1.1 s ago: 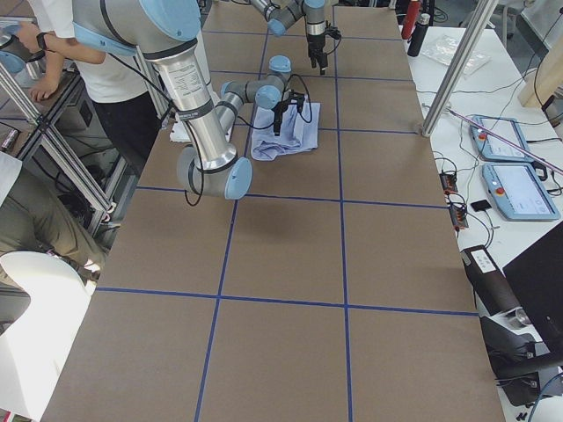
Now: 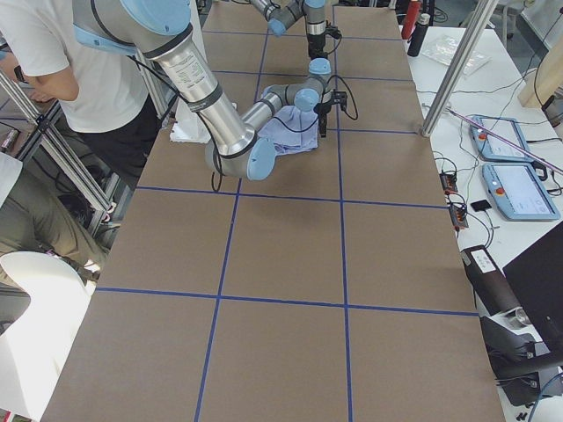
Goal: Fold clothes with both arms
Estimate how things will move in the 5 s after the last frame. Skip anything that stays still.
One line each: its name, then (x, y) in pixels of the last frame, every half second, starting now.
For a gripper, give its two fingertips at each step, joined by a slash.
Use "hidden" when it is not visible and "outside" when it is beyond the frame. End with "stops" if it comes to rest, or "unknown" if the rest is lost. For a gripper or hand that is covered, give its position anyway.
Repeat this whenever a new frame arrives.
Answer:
robot's left gripper: (314, 68)/(322, 75) (320, 61)/(326, 68) (344, 25)/(344, 34) outside outside outside outside outside outside stops
robot's right gripper: (323, 122)/(323, 136) (337, 115)/(337, 130) (361, 125)/(365, 143) (365, 172)/(374, 195) (341, 222)/(344, 249) (328, 244)/(328, 273) (311, 262)/(307, 292) (305, 268)/(302, 298) (305, 267)/(302, 297) stops

